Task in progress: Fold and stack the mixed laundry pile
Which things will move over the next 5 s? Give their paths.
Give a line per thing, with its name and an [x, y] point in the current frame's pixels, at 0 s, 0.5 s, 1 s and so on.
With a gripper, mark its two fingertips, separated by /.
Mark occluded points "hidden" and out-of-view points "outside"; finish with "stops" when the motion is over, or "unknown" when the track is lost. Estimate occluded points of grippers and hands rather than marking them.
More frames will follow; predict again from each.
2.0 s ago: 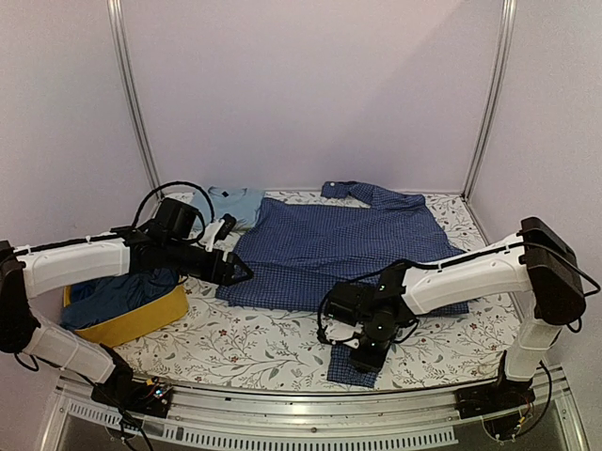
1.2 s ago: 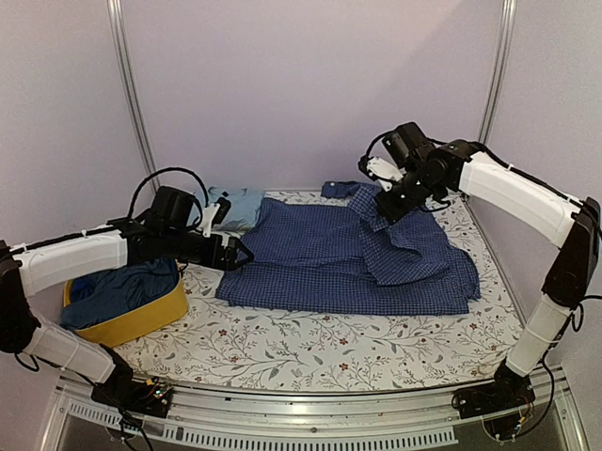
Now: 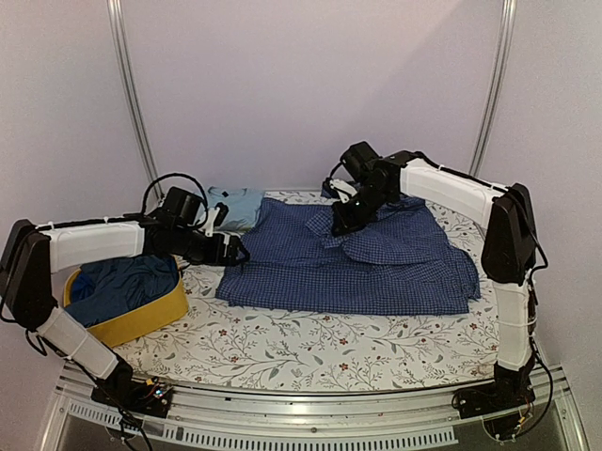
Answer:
blue checked shirt: [350, 258] [348, 259] [348, 259] [348, 260] [350, 283] [351, 297] [351, 298] [351, 298] [351, 298] [351, 298] [353, 292]
robot's left gripper: [221, 257]/[249, 257] [216, 261]/[244, 260] [232, 245]/[259, 244] [253, 269]/[279, 272] [245, 311]/[273, 318] [237, 324]/[269, 331] [226, 245]/[255, 240] [231, 243]/[251, 235] [239, 246]/[257, 239] [249, 240]/[253, 238] [243, 237]/[253, 233]
robot's right gripper: [335, 234]/[336, 234] [292, 239]/[301, 244] [330, 245]/[347, 251] [375, 280]/[393, 286] [390, 322]/[408, 330] [389, 290]/[408, 302] [403, 225]/[421, 235] [420, 213]/[435, 222] [410, 213]/[421, 219] [408, 217]/[408, 218] [414, 203]/[414, 203]

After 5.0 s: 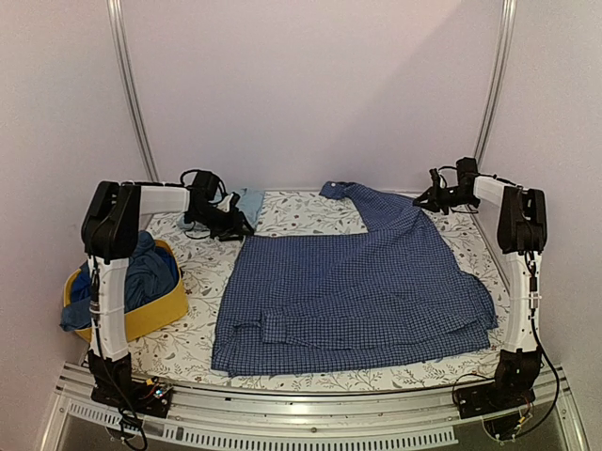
blue checked shirt: [353, 292] [353, 292] [353, 287] [352, 292] [353, 301] [353, 307] stops
robot's left gripper: [243, 237]/[253, 233] [253, 233]/[253, 233] [250, 224]/[250, 224] [245, 234]/[245, 234] [236, 249]/[236, 249] [244, 291]/[244, 291] [243, 294]/[243, 294] [228, 280]/[240, 293] [216, 194]/[248, 211] [225, 250]/[252, 254] [217, 278]/[241, 274]
robot's right gripper: [414, 203]/[414, 203] [414, 203]/[414, 203] [417, 196]/[418, 196] [423, 214]/[423, 214] [436, 236]/[436, 236] [440, 281]/[440, 281] [439, 291]/[439, 292] [437, 282]/[448, 292] [436, 204]/[447, 212] [434, 238]/[446, 246] [443, 250]/[453, 257]

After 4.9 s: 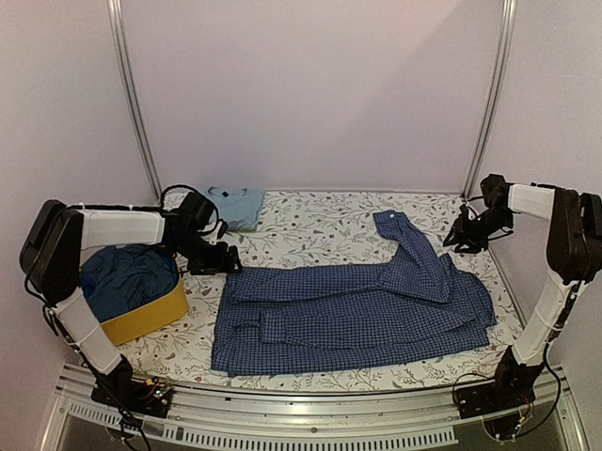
blue checked shirt: [354, 311] [354, 311] [354, 311] [354, 308] [354, 307] stops
robot's left gripper: [217, 272]/[242, 270] [223, 279]/[243, 274] [238, 277]/[239, 277] [231, 274]/[236, 272] [217, 241]/[245, 233] [218, 238]/[247, 229] [216, 236]/[245, 228] [217, 219]/[246, 214] [276, 181]/[300, 191] [332, 201]/[350, 220] [357, 210]/[359, 215]
robot's right gripper: [444, 244]/[454, 251] [439, 254]/[448, 261] [444, 257]/[445, 257] [445, 256]/[451, 262] [451, 197]/[464, 208] [410, 201]/[424, 205] [395, 219]/[410, 219] [394, 219]/[394, 219] [381, 188]/[382, 187] [369, 219]/[369, 218] [365, 218]/[366, 216]

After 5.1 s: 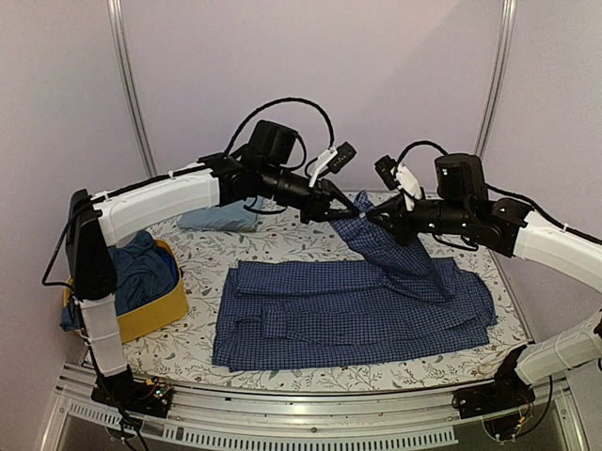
blue checked shirt: [354, 303] [351, 309] [350, 312] [349, 313] [349, 313] [349, 311] [348, 310] [349, 313] [347, 310] [341, 303] [341, 303]
robot's left gripper: [358, 214]/[358, 214] [383, 257]/[383, 257] [382, 309]/[382, 309] [327, 267]/[327, 267] [280, 298]/[280, 298] [293, 268]/[293, 268] [304, 258]/[304, 258] [248, 285]/[277, 292] [233, 240]/[265, 241] [221, 285]/[235, 281] [226, 302]/[235, 299]
robot's right gripper: [366, 217]/[368, 215] [400, 211]/[423, 190] [390, 241]/[418, 226] [410, 229]/[438, 227] [400, 262]/[425, 263] [400, 279]/[424, 281] [401, 291]/[427, 294] [401, 283]/[426, 287] [402, 298]/[427, 310] [397, 280]/[419, 290] [399, 280]/[422, 289]

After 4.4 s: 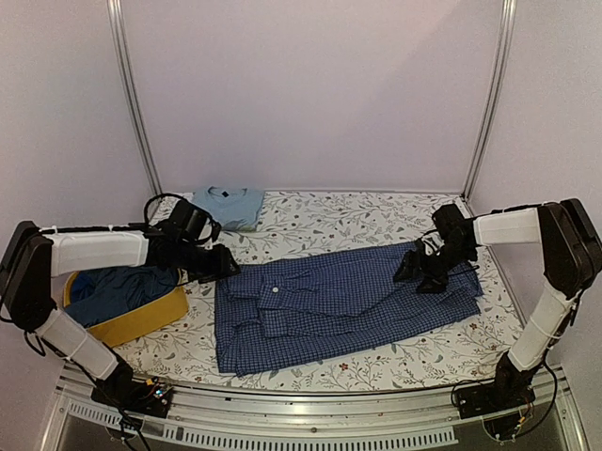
blue checked shirt: [341, 303] [341, 303] [341, 303] [340, 302] [337, 297] [334, 292] [332, 288] [331, 286] [339, 308] [341, 312] [341, 302]
robot's left gripper: [226, 275]/[240, 271] [222, 297]/[234, 293] [235, 296]/[235, 296] [231, 324]/[231, 324] [233, 294]/[248, 293] [247, 281]/[259, 282] [243, 273]/[255, 273] [272, 283]/[275, 283] [290, 353]/[294, 355] [265, 279]/[275, 278] [291, 268]/[302, 266]
robot's right gripper: [395, 280]/[417, 291] [399, 277]/[421, 286] [401, 284]/[423, 293] [406, 282]/[428, 294] [410, 281]/[430, 292] [404, 282]/[422, 290] [367, 210]/[382, 213] [383, 230]/[401, 235] [392, 262]/[410, 268] [376, 258]/[389, 262] [359, 234]/[373, 236]

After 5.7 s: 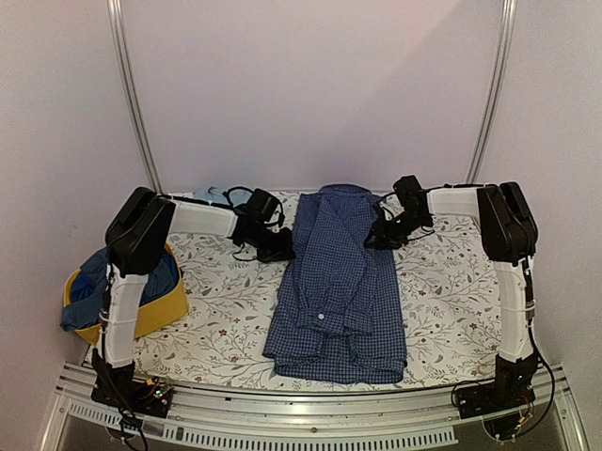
blue checked shirt: [338, 286] [333, 273] stops
robot's left gripper: [292, 256]/[292, 256] [263, 248]/[276, 244] [281, 303]/[294, 307] [287, 323]/[303, 337] [285, 322]/[291, 328] [310, 328]/[310, 328] [321, 340]/[321, 340] [311, 320]/[322, 332] [244, 338]/[257, 339] [266, 344]/[277, 343] [294, 348]/[294, 348]
robot's right gripper: [366, 246]/[376, 249] [366, 236]/[380, 241] [374, 290]/[388, 295] [373, 302]/[389, 309] [380, 312]/[398, 320] [372, 315]/[384, 323] [372, 319]/[380, 325] [371, 316]/[385, 326] [391, 328]/[403, 338] [384, 334]/[392, 343] [385, 347]/[385, 347]

